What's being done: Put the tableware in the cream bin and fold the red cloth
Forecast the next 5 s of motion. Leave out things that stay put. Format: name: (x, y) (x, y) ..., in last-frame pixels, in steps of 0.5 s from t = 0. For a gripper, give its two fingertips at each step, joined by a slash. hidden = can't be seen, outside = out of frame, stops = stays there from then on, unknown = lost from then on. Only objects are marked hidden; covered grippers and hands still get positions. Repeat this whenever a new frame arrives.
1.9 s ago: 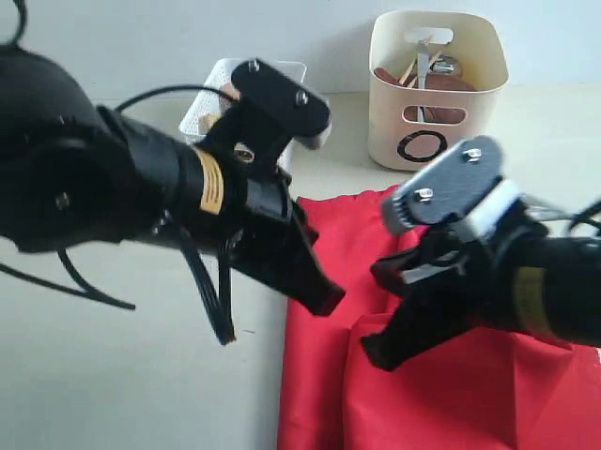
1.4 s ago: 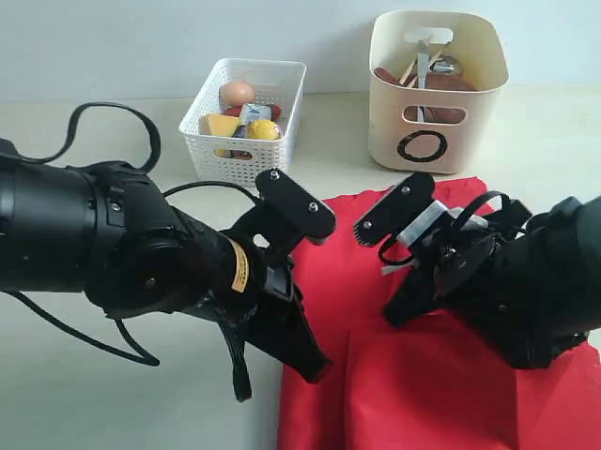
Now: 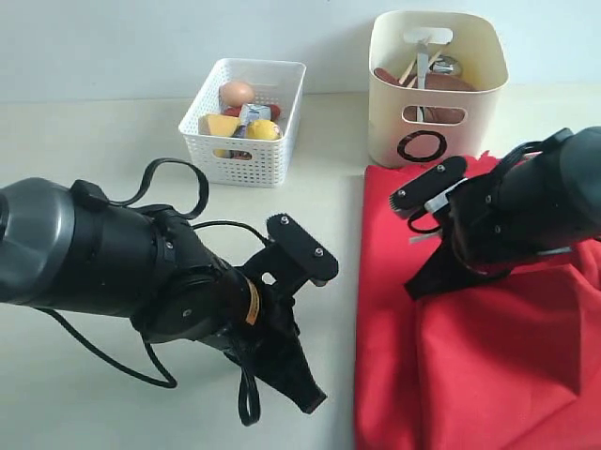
red cloth: (486, 311) (454, 319) (421, 327) (407, 329) stops
robot's left gripper: (295, 355)/(296, 356) (305, 317)/(306, 318) (304, 350)/(305, 350) (294, 341)/(295, 341) (276, 326)/(277, 327) (276, 316)/(276, 317) (274, 309)/(275, 310) stops
robot's right gripper: (470, 262)/(470, 262) (383, 290)/(383, 290) (357, 263)/(357, 263) (394, 248)/(395, 248) (442, 183)/(443, 183) (385, 292)/(385, 292) (464, 246)/(464, 246) (393, 322)/(393, 321) (449, 345)/(449, 345) (405, 288)/(405, 288) (331, 306)/(331, 306)

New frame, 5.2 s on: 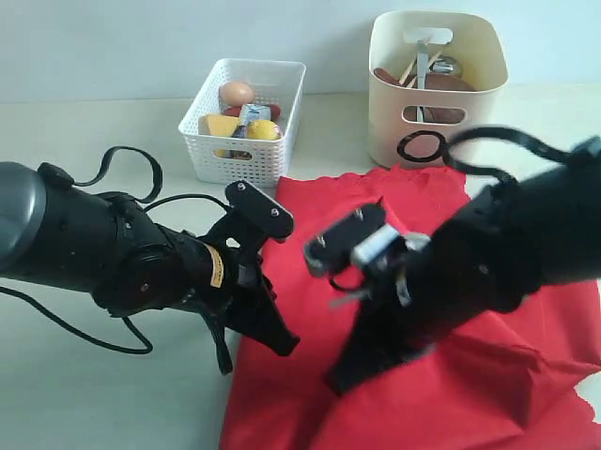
red cloth: (404, 326) (402, 328) (402, 328) (402, 328) (405, 327) (409, 325) (411, 323) (464, 296) (523, 252) (542, 241) (552, 228)
robot's left gripper: (274, 309)/(274, 310) (262, 279)/(263, 280) (227, 211)/(228, 212) (275, 347)/(276, 347) (279, 353)/(280, 354) (279, 352)/(280, 353) (279, 352)/(279, 353) (257, 307)/(257, 308) (236, 278)/(237, 279) (234, 281)/(235, 282) (233, 282)/(234, 283)
robot's right gripper: (367, 348)/(367, 348) (430, 269)/(430, 269) (358, 330)/(359, 330) (368, 348)/(368, 348) (407, 316)/(407, 316) (485, 197)/(485, 197) (383, 271)/(383, 271) (442, 256)/(442, 256) (571, 240)/(571, 240) outside (562, 241)/(562, 241)

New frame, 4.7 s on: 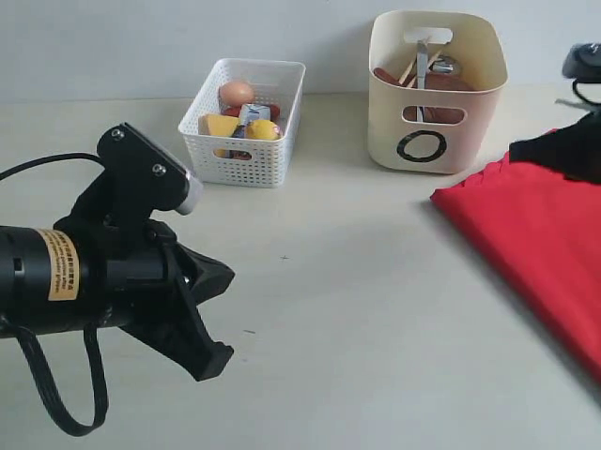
red cloth: (547, 239) (556, 220) (558, 205) (557, 195) (550, 184) (547, 178) stops
robot's left gripper: (233, 282)/(234, 283) (233, 282)/(234, 283) (232, 284)/(233, 285) (231, 285)/(232, 286) (230, 286)/(231, 287) (216, 206)/(217, 207) (23, 21)/(24, 22) outside outside outside outside
robot's right gripper: (558, 165)/(558, 165) (584, 230)/(584, 230) (593, 193)/(593, 193) outside (573, 158)/(574, 158) outside outside stops

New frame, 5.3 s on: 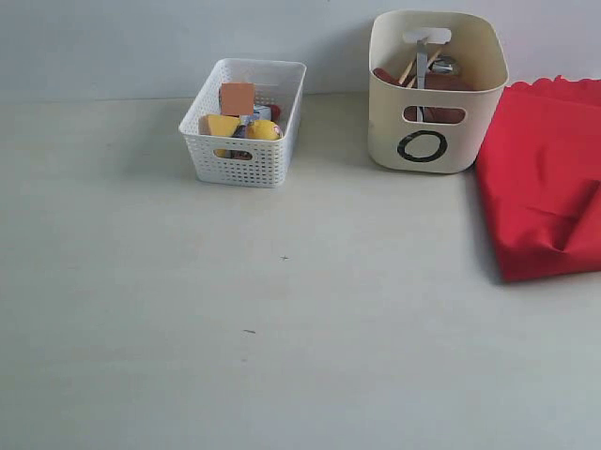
robot's right gripper: outside outside outside (597, 226)/(597, 226) outside outside outside stops

